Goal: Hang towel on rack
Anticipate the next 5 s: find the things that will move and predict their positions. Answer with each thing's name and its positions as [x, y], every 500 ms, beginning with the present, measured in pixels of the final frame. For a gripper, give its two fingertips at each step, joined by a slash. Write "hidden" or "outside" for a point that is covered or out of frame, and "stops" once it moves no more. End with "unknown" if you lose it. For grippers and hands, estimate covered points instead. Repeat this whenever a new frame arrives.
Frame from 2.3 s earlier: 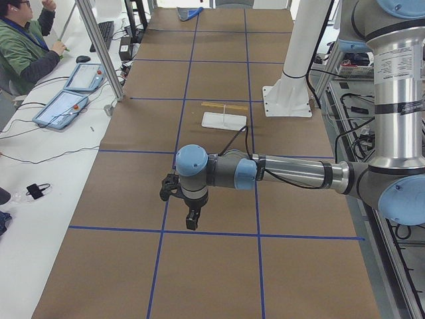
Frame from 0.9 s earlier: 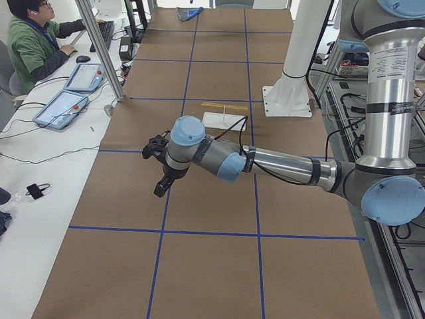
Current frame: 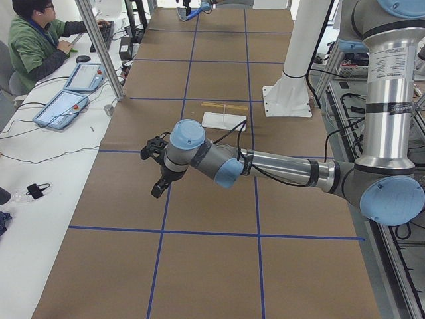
robot's left gripper: [158, 194]/[173, 177] [158, 196]/[173, 179] [158, 200]/[173, 182] [155, 204]/[171, 187] [154, 204]/[170, 187] [154, 204]/[170, 187] [154, 204]/[170, 187] stops
robot's right gripper: [188, 16]/[185, 7] [190, 19]/[187, 9] [191, 18]/[188, 10] [191, 18]/[188, 12] [190, 16]/[190, 16] [188, 14]/[188, 14] [185, 11]/[185, 11] [186, 18]/[184, 13] [189, 21]/[186, 12] [191, 22]/[188, 14] [191, 20]/[189, 14]

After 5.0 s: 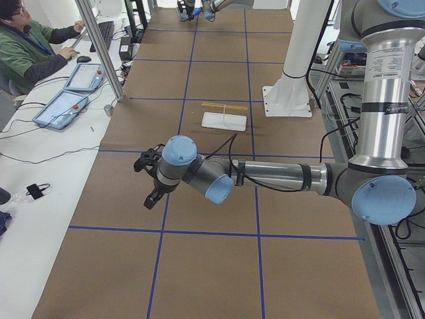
blue towel: [189, 13] [189, 13] [189, 13] [189, 13] [189, 13] [187, 14] [183, 16] [179, 17] [183, 25] [192, 36] [197, 41]
robot's left gripper: [151, 205]/[167, 187] [151, 206]/[166, 188] [151, 206]/[167, 189] [151, 206]/[167, 188] [151, 206]/[167, 188] [151, 205]/[167, 188] [148, 199]/[165, 182] [143, 183]/[161, 169] [143, 144]/[156, 127] [157, 106]/[160, 87] [177, 82]/[174, 64]
robot's right gripper: [191, 20]/[189, 15] [191, 19]/[189, 14] [190, 19]/[188, 14] [189, 18]/[188, 15] [188, 16]/[188, 16] [183, 9]/[183, 9] outside outside [179, 5]/[179, 5] [192, 16]/[192, 16] [196, 21]/[196, 21]

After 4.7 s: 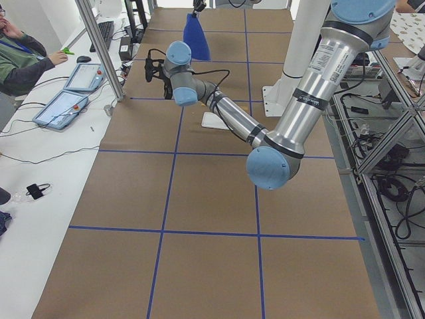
blue towel: [196, 39] [197, 42] [198, 48] [197, 55] [197, 61] [196, 57] [194, 53] [192, 53] [193, 60] [195, 69] [197, 79]
robot's left gripper: [165, 96]/[165, 78] [183, 76]/[178, 59] [194, 68]/[187, 51] [197, 60]/[188, 44] [194, 56]/[184, 42] [191, 53]/[185, 46] [188, 50]/[187, 49] [187, 49]/[187, 48] [191, 52]/[191, 51] [197, 58]/[197, 57] [201, 68]/[201, 68]
robot's right gripper: [194, 18]/[194, 18] [196, 23]/[196, 23] [193, 29]/[193, 29] [192, 36]/[192, 36] [195, 37]/[195, 37] [196, 36]/[196, 36] [198, 34]/[197, 34] [199, 31]/[198, 33] [193, 32]/[192, 32] [182, 35]/[181, 30] [177, 31]/[175, 24]

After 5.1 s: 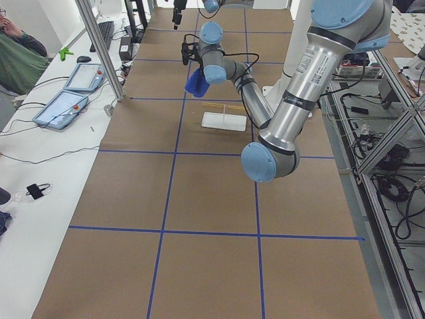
blue towel: [198, 81] [199, 87] [200, 92] [206, 101] [211, 108] [211, 109] stops
robot's left gripper: [201, 70]/[201, 70] [203, 77]/[203, 77] [205, 85]/[205, 85] [211, 95]/[211, 95] [213, 106]/[214, 106] [206, 108]/[214, 107] [178, 108]/[195, 102] [149, 132]/[165, 123] [139, 186]/[155, 172] [153, 218]/[164, 196] [167, 221]/[177, 198]
robot's right gripper: [176, 30]/[175, 23] [175, 26]/[173, 19] [174, 23]/[172, 16] [174, 20]/[172, 13] [174, 17]/[173, 10] [174, 17]/[173, 10] [174, 15]/[173, 9] [177, 9]/[176, 2] [185, 4]/outside [196, 7]/[195, 0] [197, 7]/[196, 0]

